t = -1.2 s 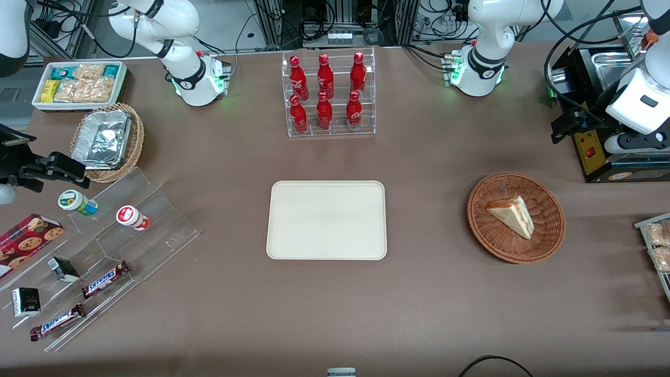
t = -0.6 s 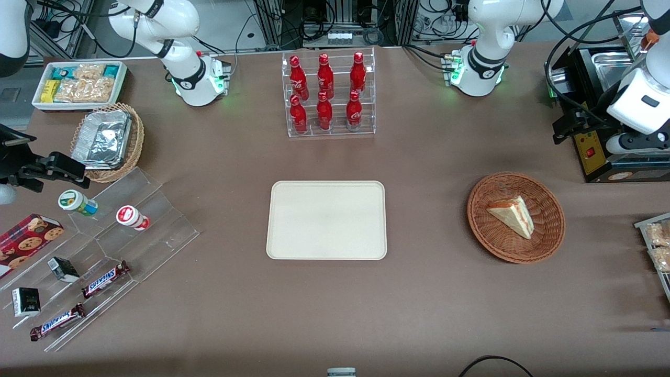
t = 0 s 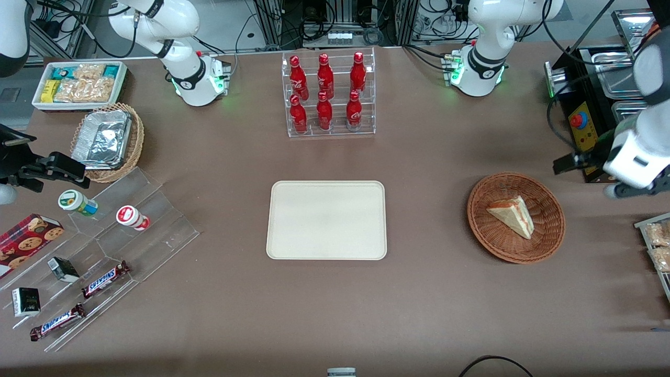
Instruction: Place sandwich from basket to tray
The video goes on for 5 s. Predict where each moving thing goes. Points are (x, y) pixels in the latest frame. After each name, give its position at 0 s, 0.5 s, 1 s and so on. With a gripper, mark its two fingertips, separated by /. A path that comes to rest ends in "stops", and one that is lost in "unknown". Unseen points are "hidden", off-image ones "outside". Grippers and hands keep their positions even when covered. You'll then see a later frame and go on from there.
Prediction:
triangular sandwich: (513, 216) (513, 216) (513, 216) (513, 216) (514, 215) (495, 220) (447, 225) (392, 227) (365, 223) (359, 223) (357, 222)
gripper: (555, 171)/(593, 164) (535, 211)/(562, 195) (521, 222)/(541, 203) (506, 222)/(524, 202) (504, 215)/(515, 203) (506, 215)/(513, 209) (442, 217)/(449, 214) (384, 215)/(390, 214) (360, 208)/(366, 208) (356, 212)/(364, 212) (346, 212)/(368, 213)

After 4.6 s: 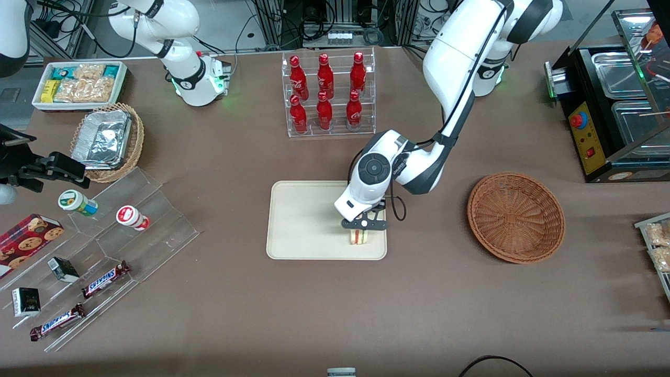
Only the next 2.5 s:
gripper: (355, 212)/(364, 212) (344, 213)/(369, 214) (385, 209)/(418, 205) (484, 205)/(521, 199) (547, 172)/(587, 167) (563, 152)/(606, 148)

